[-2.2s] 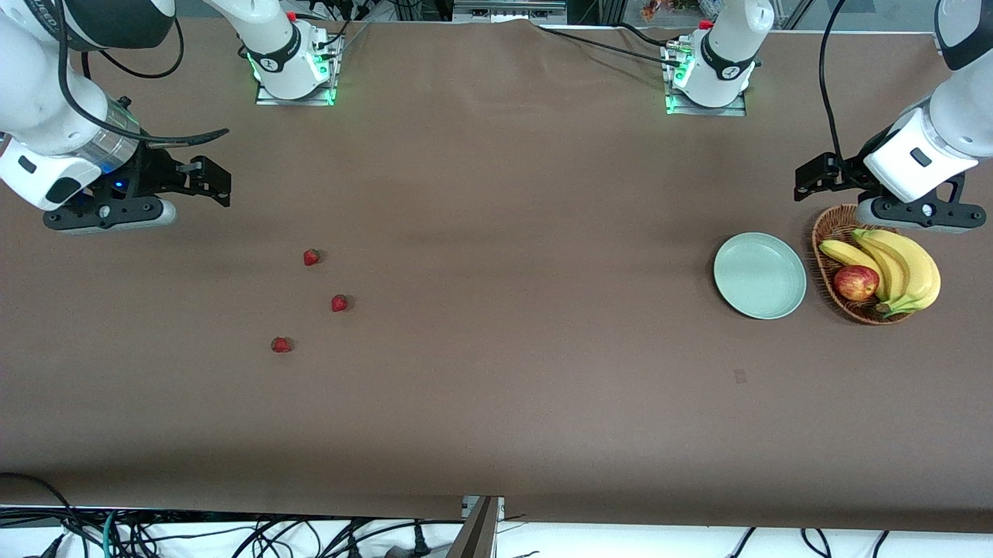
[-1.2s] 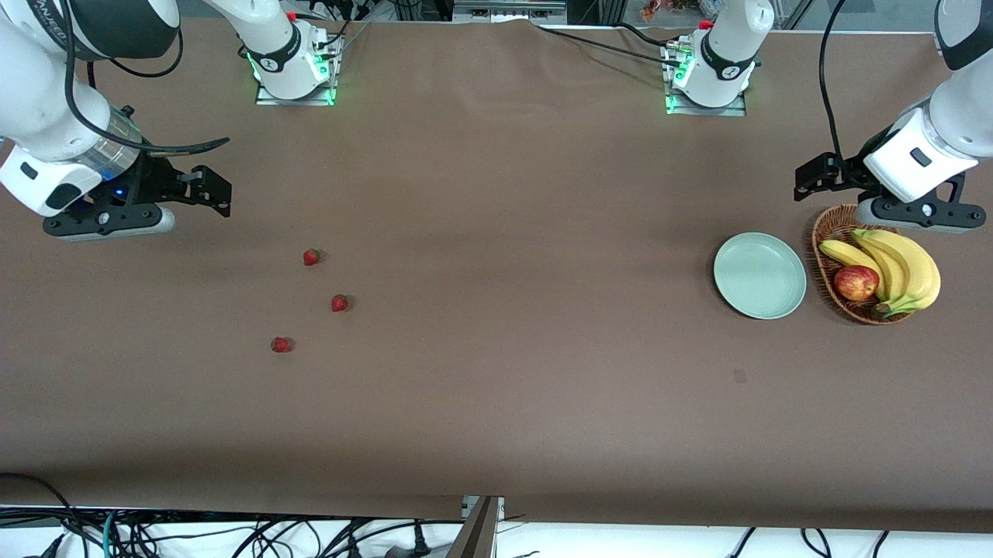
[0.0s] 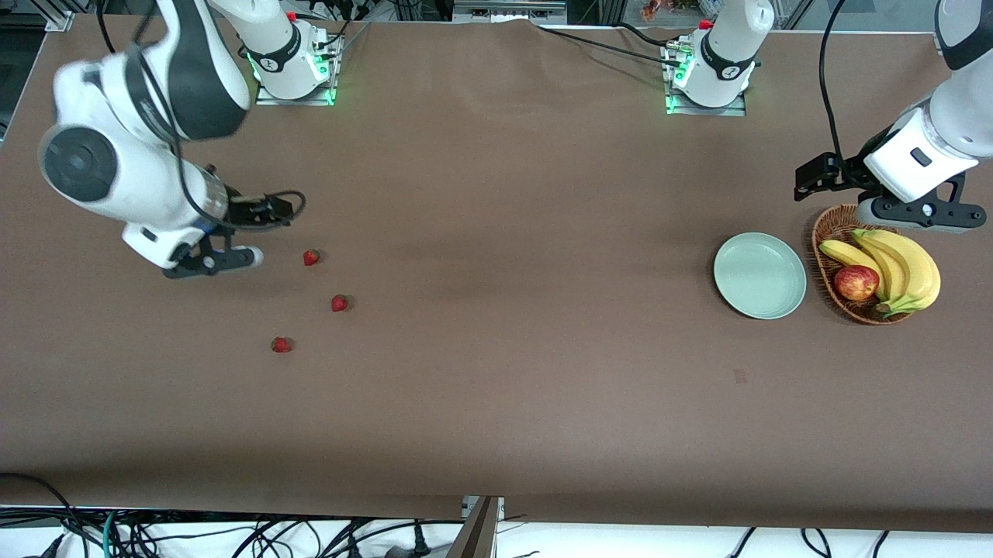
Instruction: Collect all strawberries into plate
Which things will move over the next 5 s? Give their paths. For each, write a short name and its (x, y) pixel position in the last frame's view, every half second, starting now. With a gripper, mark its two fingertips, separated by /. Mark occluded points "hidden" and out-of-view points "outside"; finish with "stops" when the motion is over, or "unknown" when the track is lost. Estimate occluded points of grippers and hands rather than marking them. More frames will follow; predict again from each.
red strawberry: (312, 257) (312, 257) (312, 257) hidden hidden hidden hidden hidden hidden (622, 231) (622, 231)
robot's left gripper: (797, 195)/(856, 201) (798, 195)/(856, 201) (803, 189)/(862, 195) (808, 187)/(868, 194) (810, 188)/(870, 194) (812, 188)/(872, 194) (805, 199)/(863, 204) (798, 208)/(854, 213) (776, 229)/(828, 233) (690, 235)/(738, 236) (631, 218)/(673, 216)
robot's right gripper: (233, 230)/(284, 222) (282, 250)/(323, 244) (289, 256)/(326, 253) (300, 260)/(323, 258) (311, 257)/(325, 257) (411, 264)/(426, 265) (539, 259)/(553, 263) (585, 241)/(602, 246) (528, 255)/(563, 267) (378, 288)/(421, 294) (326, 304)/(366, 304)

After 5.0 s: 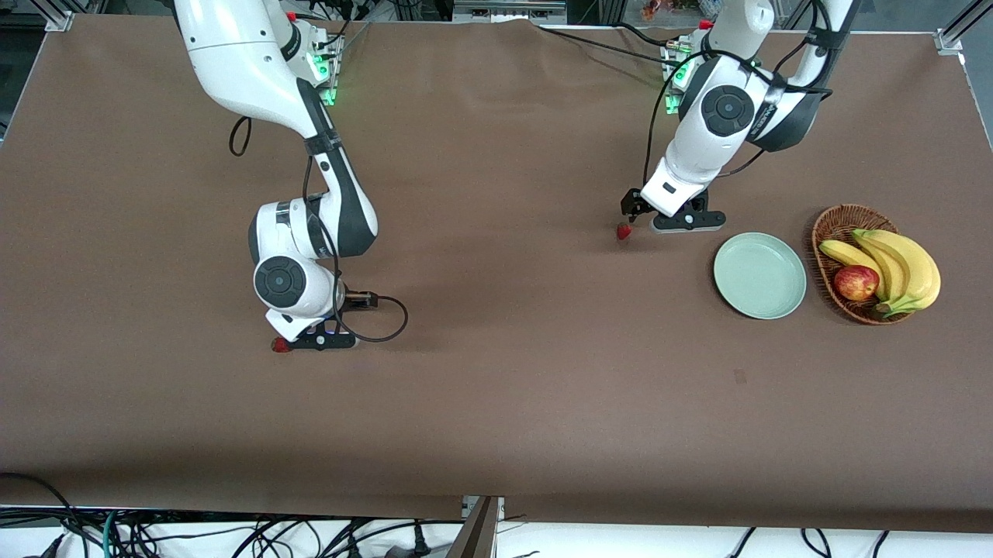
red strawberry: (622, 231) (622, 231) (622, 231) hidden hidden hidden hidden (792, 277) (781, 283) stops
red strawberry: hidden hidden (340, 304) (340, 304) (340, 304) (339, 304) (336, 306) (344, 305) (417, 290) (550, 262) (606, 265)
robot's left gripper: (631, 218)/(673, 216) (613, 219)/(650, 216) (600, 224)/(636, 221) (604, 234)/(639, 230) (616, 232)/(633, 230) (634, 246)/(648, 243) (733, 270)/(748, 268) (791, 276)/(805, 277) (773, 280)/(787, 281) (772, 282)/(809, 285) (794, 270)/(840, 275)
robot's right gripper: (325, 304)/(365, 304) (322, 295)/(354, 294) (322, 296)/(351, 296) (330, 296)/(344, 296) (331, 296)/(344, 296) (329, 298)/(344, 297) (325, 299)/(343, 299) (328, 301)/(341, 300) (408, 281)/(421, 283) (548, 256)/(559, 260) (582, 238)/(605, 249)

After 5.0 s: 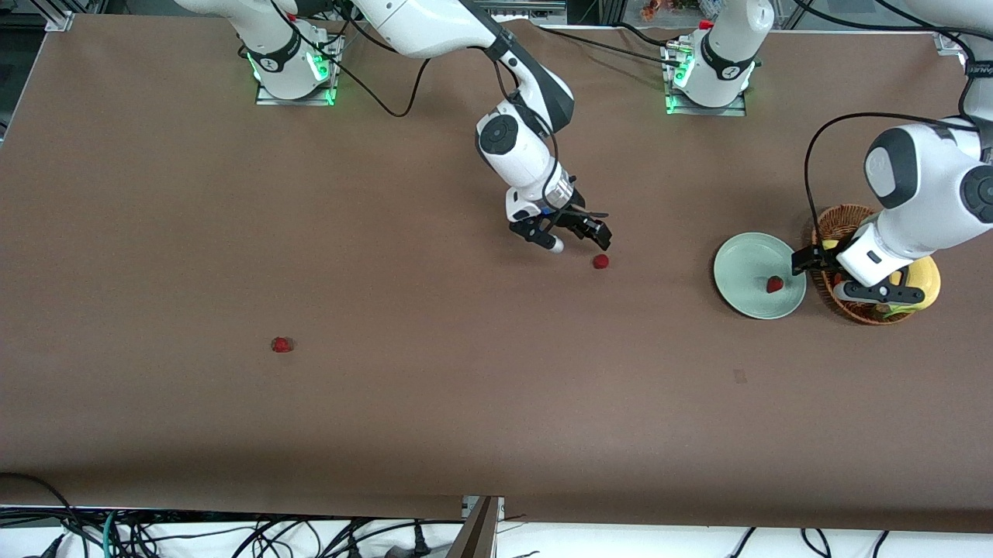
red strawberry: (600, 262) (634, 271) (653, 271) (653, 271) hidden hidden hidden hidden hidden (739, 248) hidden
red strawberry: (281, 344) (281, 344) (281, 344) hidden (281, 344) (282, 344) (297, 339) (380, 310) (503, 267) (571, 246) (572, 233)
robot's left gripper: (794, 271)/(839, 276) (751, 269)/(796, 271) (663, 255)/(706, 253) (638, 267)/(677, 264) (637, 273)/(667, 269) (647, 276)/(661, 274) (706, 282)/(722, 281) (774, 277)/(789, 278) (756, 277)/(775, 279) (758, 277)/(800, 281) (757, 267)/(801, 271)
robot's right gripper: (585, 238)/(605, 247) (491, 252)/(530, 267) (345, 297)/(388, 295) (263, 333)/(304, 321) (262, 345)/(297, 331) (272, 344)/(290, 336) (286, 339)/(300, 334) (372, 306)/(386, 304) (502, 263)/(515, 266) (562, 242)/(582, 249) (483, 261)/(523, 274)

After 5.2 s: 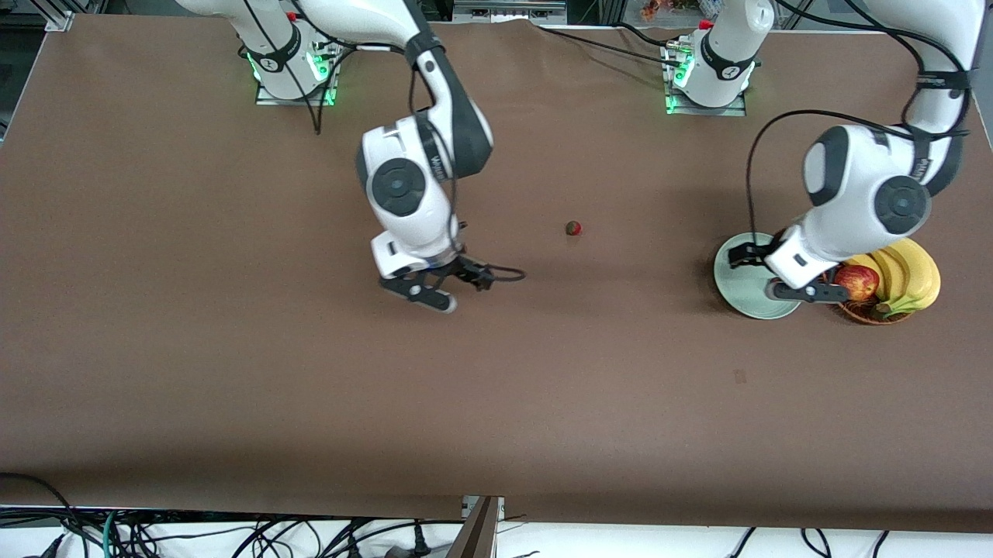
robot's left gripper: (732, 264)/(776, 267) (613, 235)/(655, 231) (574, 234)/(614, 226) (555, 231)/(593, 223) (554, 229)/(591, 222) (562, 230)/(582, 226) (570, 243)/(585, 239) (622, 264)/(637, 260) (691, 283)/(706, 280) (763, 281)/(779, 280) (745, 281)/(763, 281)
robot's right gripper: (439, 270)/(481, 285) (360, 265)/(407, 277) (266, 239)/(315, 249) (174, 196)/(225, 201) (152, 181)/(207, 184) (144, 191)/(201, 195) (137, 197)/(195, 201) (138, 202)/(196, 206) stops

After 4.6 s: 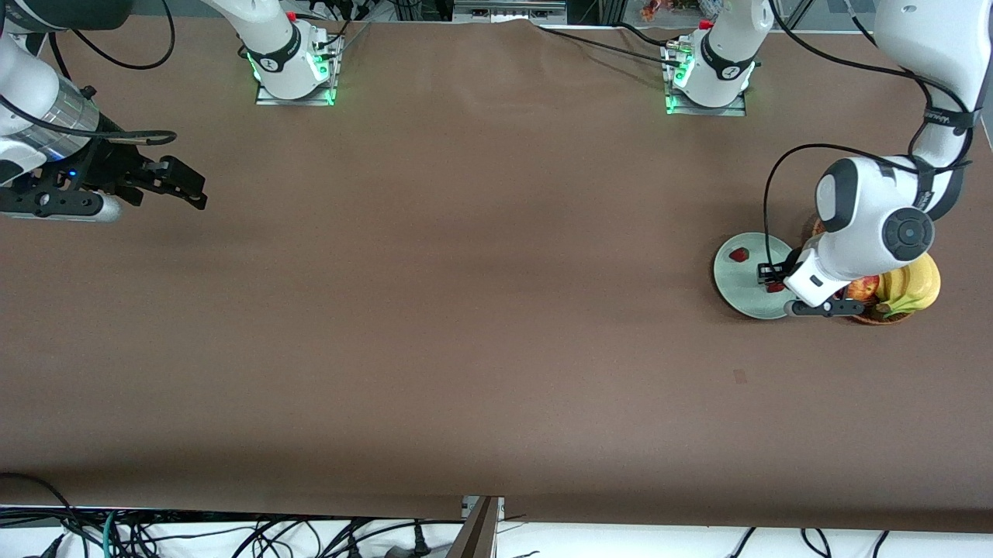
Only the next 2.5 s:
robot's left gripper: (759, 279)/(775, 279) (745, 284)/(770, 284) (777, 282)/(824, 283) (795, 236)/(850, 239) (810, 194)/(870, 200) (811, 193)/(871, 198)

